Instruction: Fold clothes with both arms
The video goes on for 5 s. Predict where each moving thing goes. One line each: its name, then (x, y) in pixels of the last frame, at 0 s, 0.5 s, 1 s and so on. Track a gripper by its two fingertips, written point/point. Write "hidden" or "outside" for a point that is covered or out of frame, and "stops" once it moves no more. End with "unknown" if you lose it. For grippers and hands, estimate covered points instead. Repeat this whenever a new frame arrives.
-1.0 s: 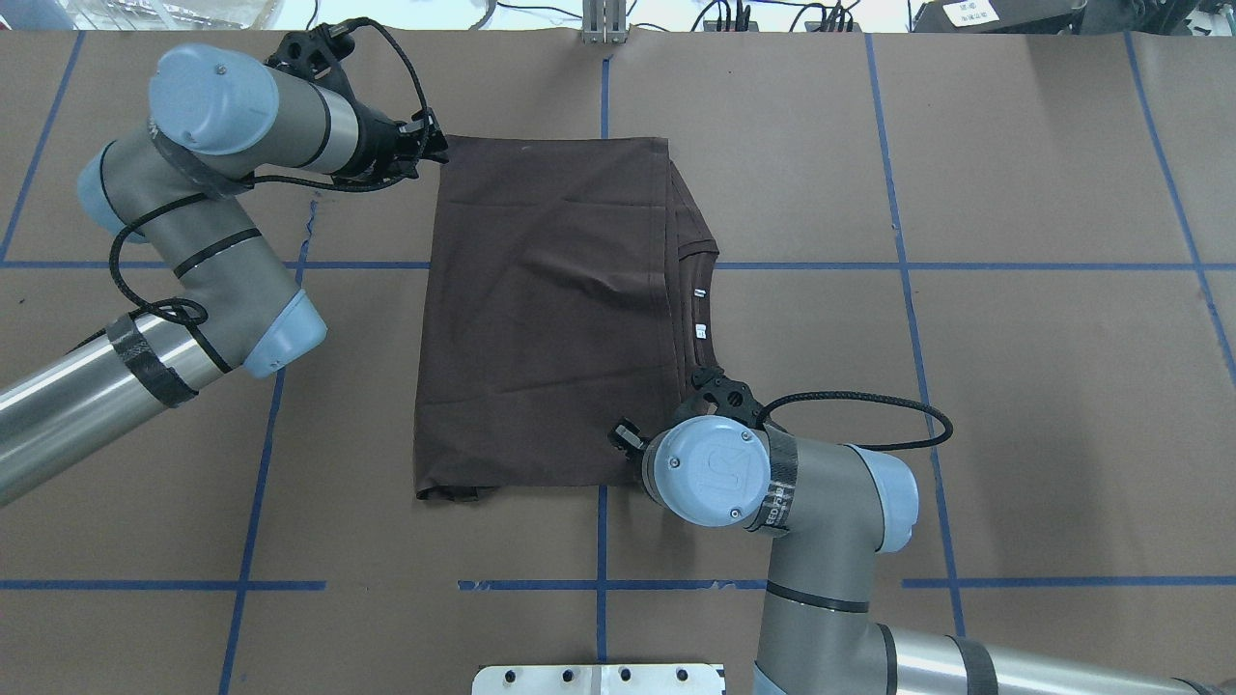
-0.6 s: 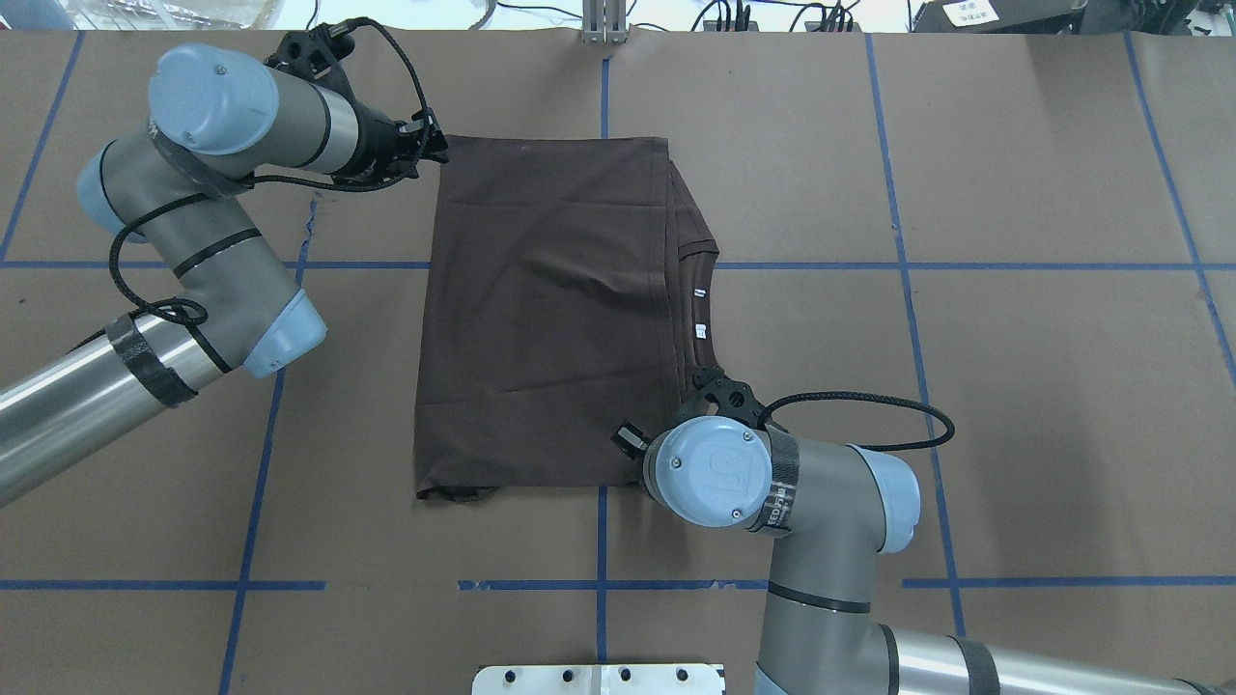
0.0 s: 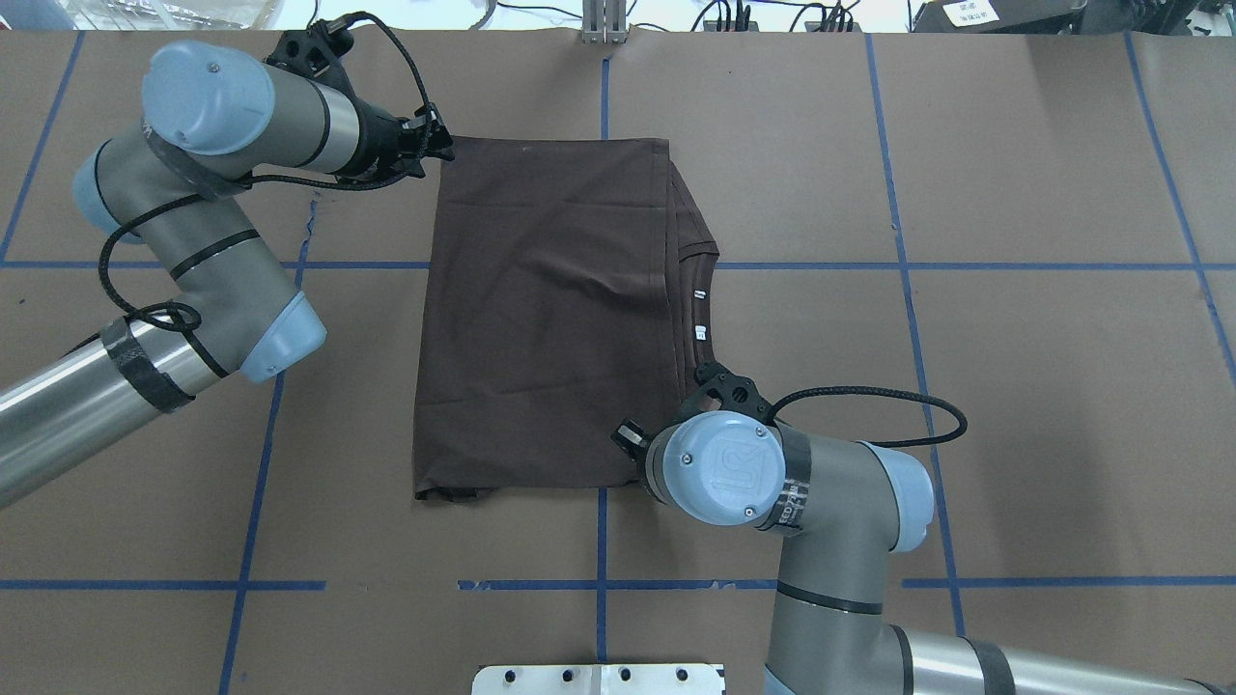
dark brown T-shirt: (560, 315) (587, 347) (595, 373) (595, 374) (595, 375) (595, 377) (600, 391) (618, 424) (622, 369) (625, 357) (622, 346)
robot's left gripper: (423, 173)/(450, 157) (416, 315)/(442, 293) (441, 516)/(469, 491) (441, 569)/(469, 543) (442, 576)/(465, 555) (451, 562)/(451, 561) (457, 574)/(458, 573) (459, 570)/(459, 569) (488, 373)/(488, 372) (480, 262)/(483, 260) (421, 174)/(469, 151)
robot's right gripper: (653, 466)/(657, 469) (686, 485)/(690, 488) (682, 518)/(685, 521) (681, 522)/(685, 525) (682, 522)/(686, 525) (689, 523)/(692, 526) (691, 528)/(695, 532) (714, 521)/(718, 525) (714, 372)/(718, 376) (696, 277)/(699, 280) (692, 154)/(727, 185)

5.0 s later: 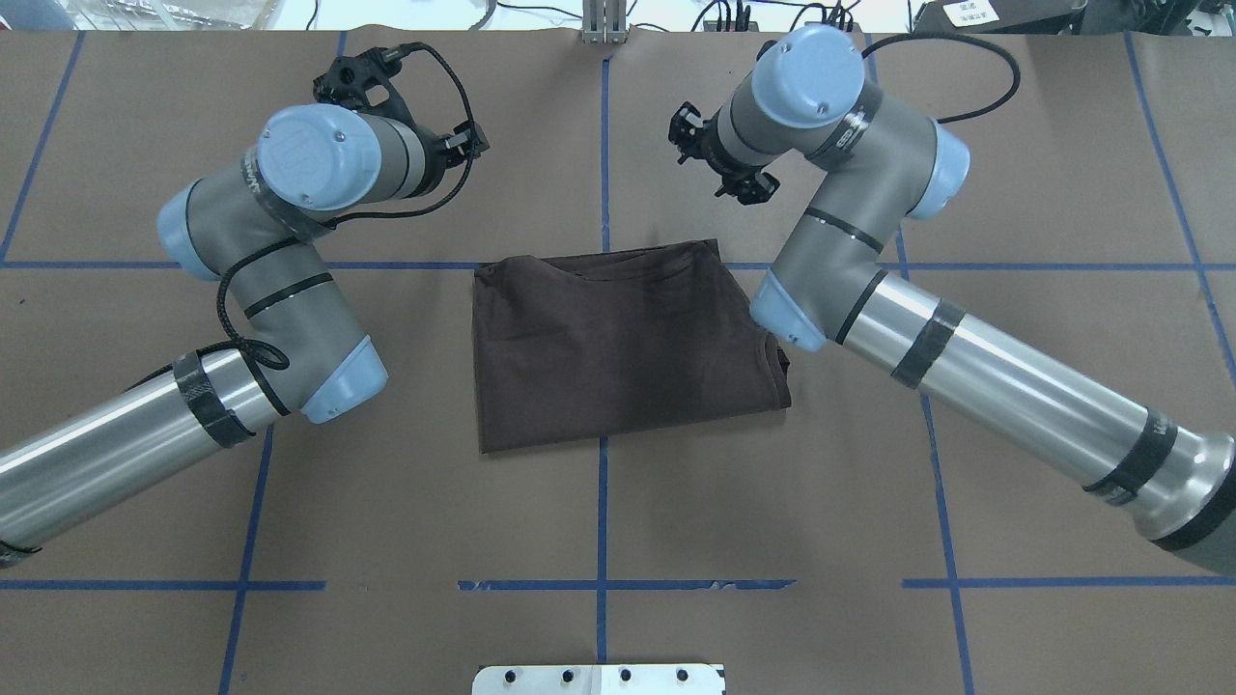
robot's left gripper: (427, 175)/(469, 154) (289, 179)/(359, 167) outside/(66, 112) outside outside outside outside outside outside outside outside
robot's right gripper: (688, 161)/(721, 189) (818, 132)/(877, 166) (1084, 125)/(1155, 134) outside outside outside outside outside outside outside outside

